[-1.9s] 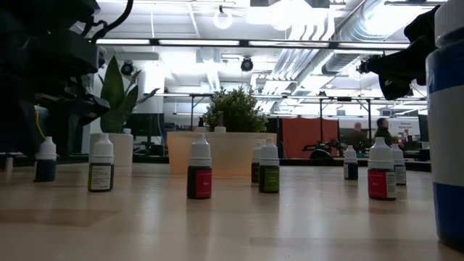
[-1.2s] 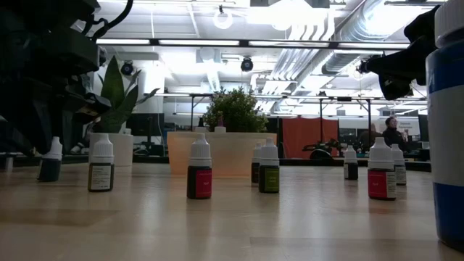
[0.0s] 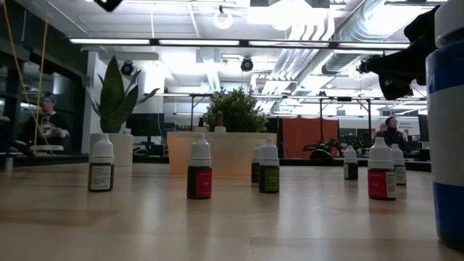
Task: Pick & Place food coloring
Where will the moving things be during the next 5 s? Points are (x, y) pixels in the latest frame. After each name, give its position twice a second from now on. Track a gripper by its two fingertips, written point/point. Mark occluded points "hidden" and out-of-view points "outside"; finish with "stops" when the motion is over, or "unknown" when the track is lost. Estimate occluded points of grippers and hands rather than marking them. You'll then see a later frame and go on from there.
small blue dropper bottle: hidden hidden (207, 45) (216, 102) hidden hidden hidden hidden hidden hidden hidden
translucent orange bin: (221, 154) (221, 154) (221, 154) (221, 154) (221, 154) (221, 154) (220, 154) (212, 154) stops
robot's left gripper: outside outside (210, 29)/(211, 27) (224, 100)/(226, 100) (216, 134)/(219, 134) (203, 152)/(206, 152) (202, 154)/(205, 155) (199, 157)/(210, 157) (213, 144)/(224, 145) (239, 107)/(246, 106) (213, 58)/(208, 51)

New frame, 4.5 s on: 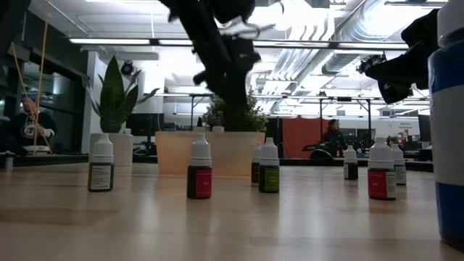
robot's left gripper: (239, 107)/(246, 106) (213, 58)/(208, 51) (122, 62)/(107, 52) (24, 54)/outside outside outside outside outside outside outside outside

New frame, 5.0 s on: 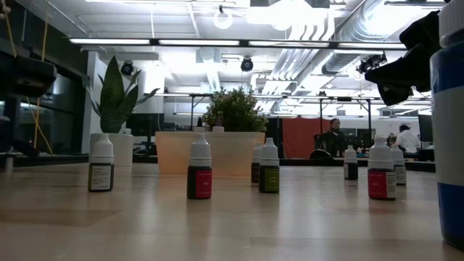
small dark dropper bottle: hidden hidden hidden hidden hidden hidden hidden (67, 36) (143, 73) (218, 109) hidden
robot's left gripper: outside outside outside outside outside outside outside (109, 16)/(103, 11) (192, 56)/(192, 55) (224, 104)/(224, 104) (232, 133)/(233, 134)

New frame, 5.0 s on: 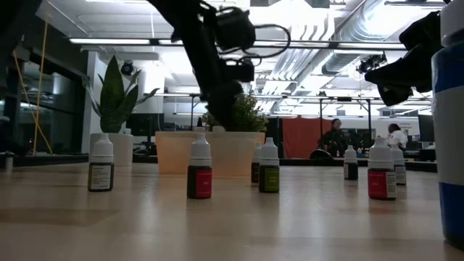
robot's left gripper: (232, 133)/(233, 134) (232, 147)/(233, 147) (233, 151)/(235, 151) (234, 151)/(238, 152) (232, 149)/(236, 151) (242, 138)/(246, 138) (236, 75)/(240, 68) (155, 14)/outside (37, 23)/outside (1, 31)/outside outside

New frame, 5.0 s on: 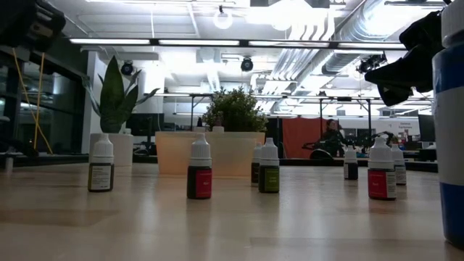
robot's left gripper: outside outside outside outside (9, 67)/outside outside outside outside outside outside outside

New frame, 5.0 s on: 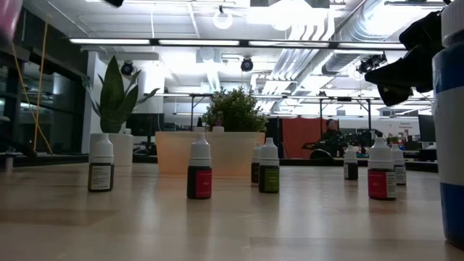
large pink squeeze bottle: (4, 6) (126, 6) (210, 26) (233, 75) (241, 113) (248, 140) (249, 147) (249, 149) (251, 148) stops
robot's left gripper: outside outside outside (235, 63)/(234, 58) (244, 97)/(249, 96) (247, 120)/(253, 120) (247, 121)/(255, 120) (248, 133)/(257, 133) (256, 129)/(265, 128) (259, 122)/(268, 121) (266, 98)/(275, 95)

